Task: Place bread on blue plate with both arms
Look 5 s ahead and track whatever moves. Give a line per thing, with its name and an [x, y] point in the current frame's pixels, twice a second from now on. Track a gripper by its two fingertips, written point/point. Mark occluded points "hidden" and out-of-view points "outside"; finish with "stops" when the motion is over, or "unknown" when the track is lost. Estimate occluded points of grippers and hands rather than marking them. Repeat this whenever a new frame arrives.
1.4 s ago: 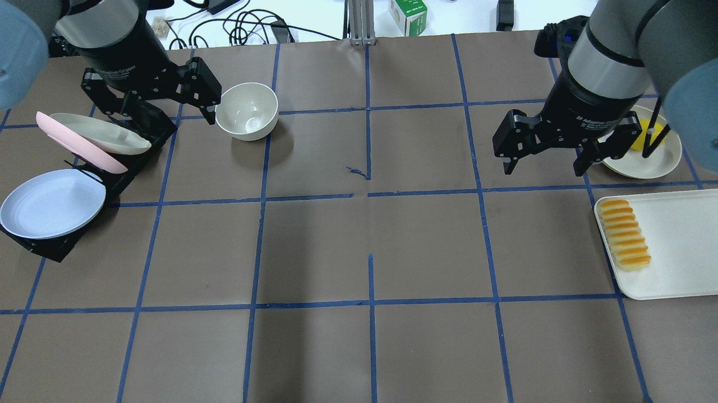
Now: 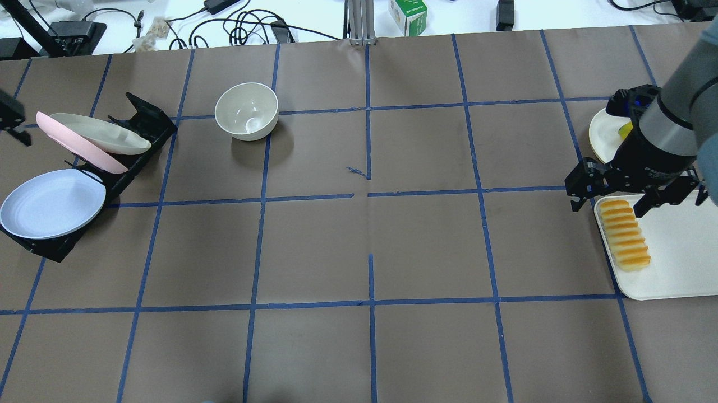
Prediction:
blue plate: [53, 204] [53, 204] [53, 204] [53, 204] [51, 208] [34, 207] [73, 199] [173, 188] [271, 177] [337, 186] [362, 191]
ridged yellow bread: [625, 233] [625, 233] [625, 233] [625, 233] [625, 233] [625, 233] [630, 229] [639, 222] [646, 213] [596, 175] [509, 158]
robot's left gripper: outside/[30, 142] outside outside/[16, 207] outside/[28, 218] [12, 228]/[14, 227] outside outside [55, 217]/[55, 217] [225, 194]/[225, 194] [307, 201]/[307, 201] [328, 202]/[328, 202]
robot's right gripper: [575, 207]/[633, 213] [624, 218]/[678, 220] [632, 230]/[681, 230] [627, 235]/[673, 234] [620, 234]/[664, 232] [615, 236]/[658, 235] [615, 239]/[649, 239] [628, 241]/[637, 241] [644, 221]/[652, 221] [603, 179]/[608, 179] [497, 157]/[503, 158]

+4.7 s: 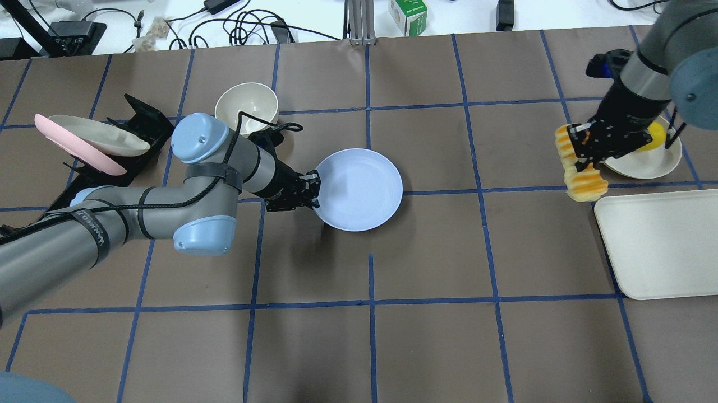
ridged yellow bread: [580, 163] [477, 156] [412, 166] [377, 184] [368, 192] stops
robot's left gripper: [318, 205]/[318, 205] [321, 193]/[328, 189] [265, 156]/[302, 138] [196, 140]/[245, 131] [167, 140]/[222, 139] [149, 134]/[206, 135] [152, 136]/[209, 136] [149, 133]/[206, 133] stops
robot's right gripper: [576, 169]/[582, 170] [464, 153]/[469, 153] [410, 160]/[415, 160] [375, 184]/[380, 185] [367, 195]/[371, 195] [352, 195]/[372, 195] [344, 182]/[385, 182] [405, 151]/[452, 154] [469, 154]/[528, 157] [496, 173]/[563, 175] [499, 174]/[568, 177]

